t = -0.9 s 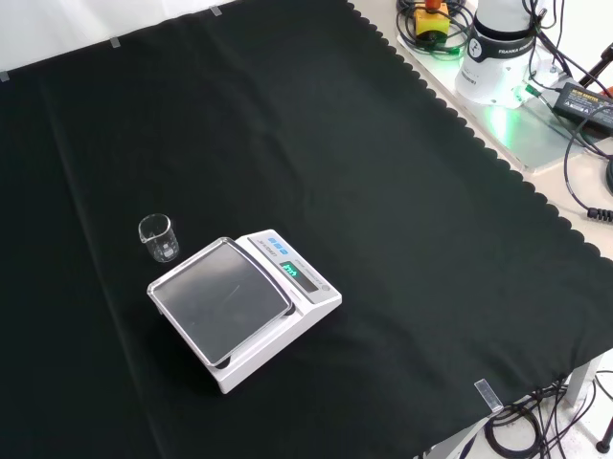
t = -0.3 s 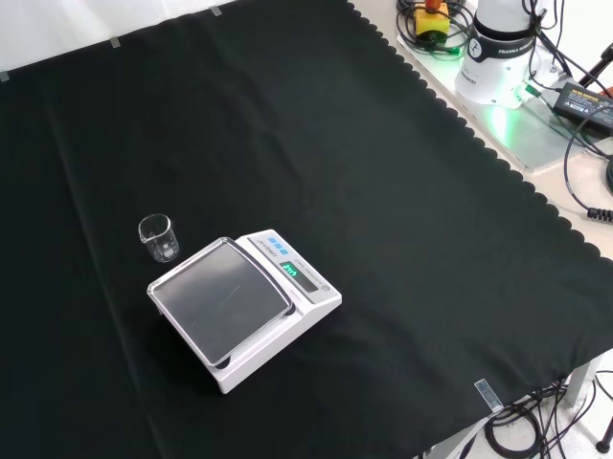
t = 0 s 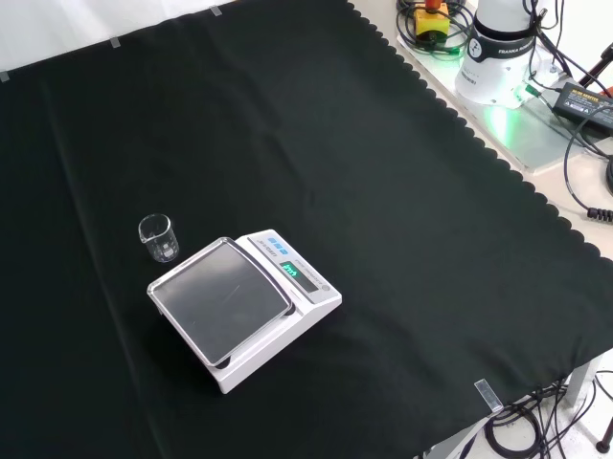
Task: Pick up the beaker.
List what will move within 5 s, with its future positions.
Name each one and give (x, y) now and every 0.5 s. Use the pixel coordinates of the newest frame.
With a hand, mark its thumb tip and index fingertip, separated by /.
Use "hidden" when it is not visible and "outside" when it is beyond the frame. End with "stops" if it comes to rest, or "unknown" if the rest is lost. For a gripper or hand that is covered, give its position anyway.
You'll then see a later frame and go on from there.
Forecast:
white robot hand: outside outside (310, 50)/(217, 20) (288, 78)/(197, 53) (245, 105)/(158, 85) (210, 130)/(127, 115) (183, 164)/(104, 153) (180, 184)/(107, 179) (185, 199)/(113, 197) (179, 211)/(108, 208) (170, 228)/(101, 226)

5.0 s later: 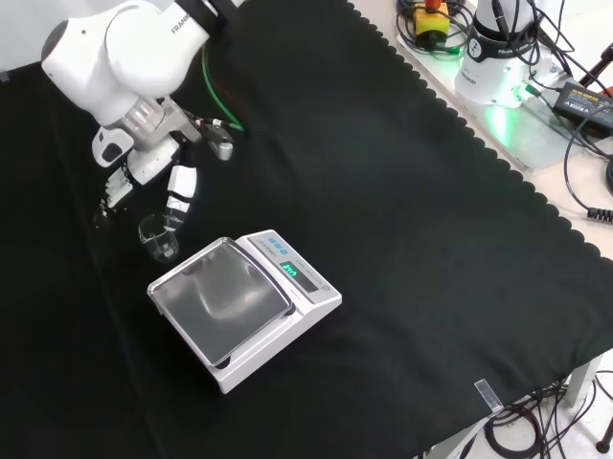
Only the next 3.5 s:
clear glass beaker: (159, 238) (159, 238) (163, 238) (168, 237) (173, 231) (179, 202) (186, 172) (192, 148)
white robot hand: (170, 228)/(101, 226) (181, 237)/(115, 235) (183, 240)/(126, 237) (184, 243)/(138, 239) (188, 240)/(148, 235) (198, 211)/(153, 203) (209, 181)/(158, 171) (217, 158)/(163, 145)

